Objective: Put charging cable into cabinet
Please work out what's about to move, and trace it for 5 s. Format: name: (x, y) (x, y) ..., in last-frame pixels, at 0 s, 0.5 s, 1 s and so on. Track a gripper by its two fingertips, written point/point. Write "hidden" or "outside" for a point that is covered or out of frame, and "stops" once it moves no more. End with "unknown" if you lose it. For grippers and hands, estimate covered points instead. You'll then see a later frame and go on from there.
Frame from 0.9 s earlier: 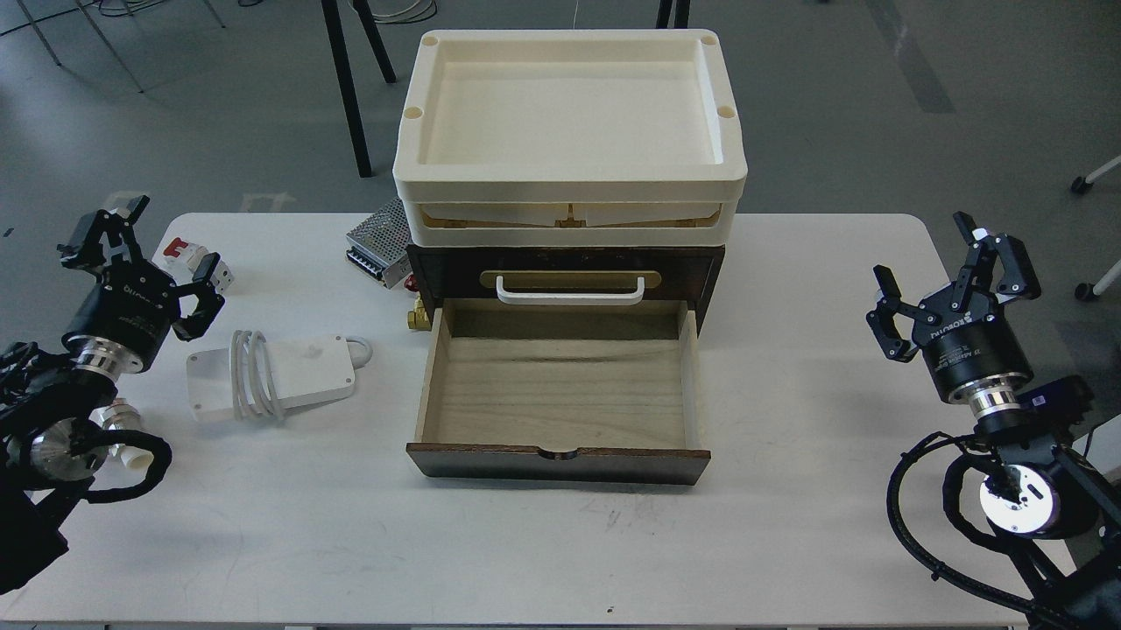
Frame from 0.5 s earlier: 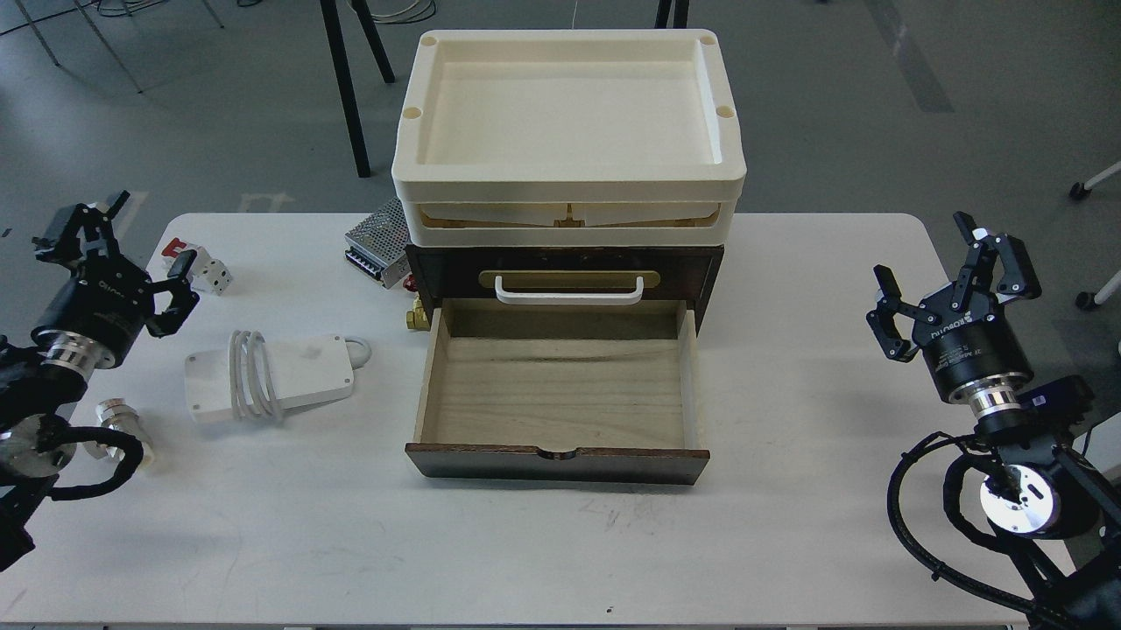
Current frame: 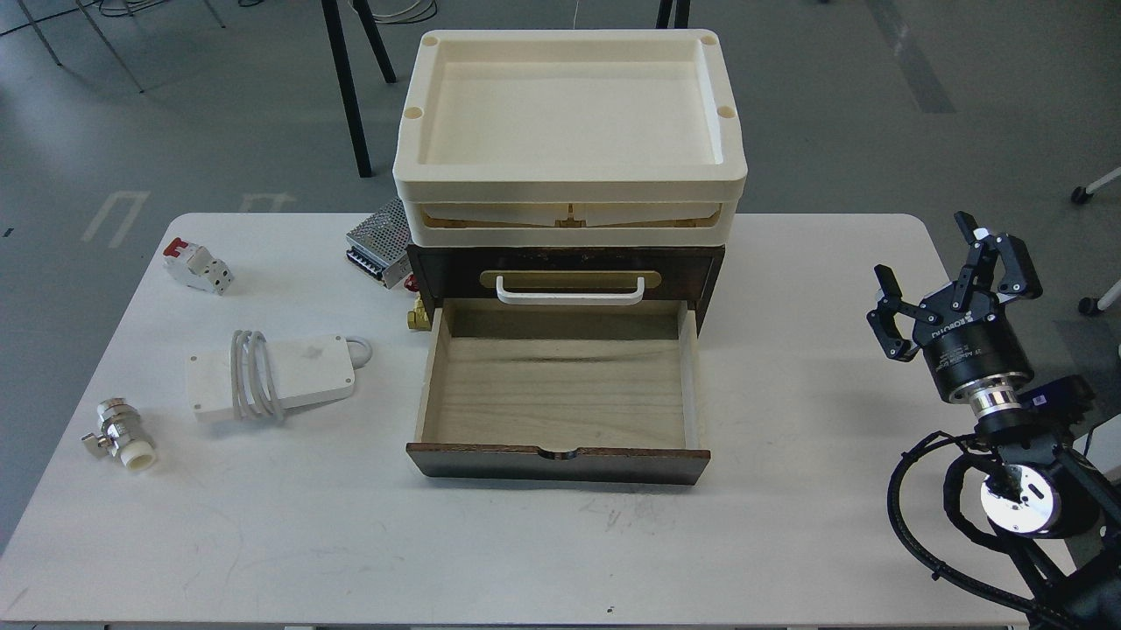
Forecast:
white power strip with wrapped cable: (275, 374) (275, 374) (275, 374) (275, 374) (283, 373) (286, 374) (239, 339) (54, 185) hidden hidden (403, 223)
robot's left gripper: outside (134, 206)/(79, 224) (245, 357)/(188, 351) (264, 374)/(209, 367) (262, 396)/(232, 392) (249, 405)/(245, 404) (210, 373)/(210, 373) (18, 235)/(18, 235) outside outside (346, 270)/(346, 270)

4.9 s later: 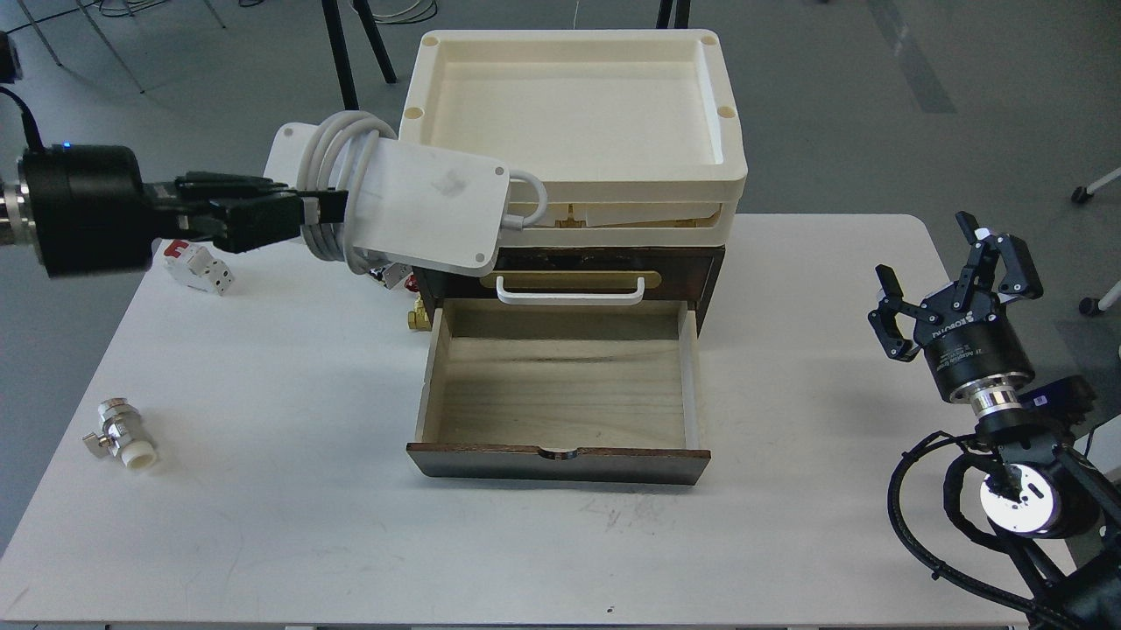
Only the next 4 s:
white power strip with wrapped cable: (392, 196) (455, 358) (516, 366) (553, 367) (569, 380) (583, 402) stops
robot's left gripper: (340, 230)/(340, 230) (405, 375)/(405, 375) (470, 385)/(470, 385) (512, 387)/(512, 387) (536, 398)/(536, 398) (555, 410)/(527, 404) (532, 377)/(500, 373) (349, 282)/(325, 306) (170, 225)/(193, 282)

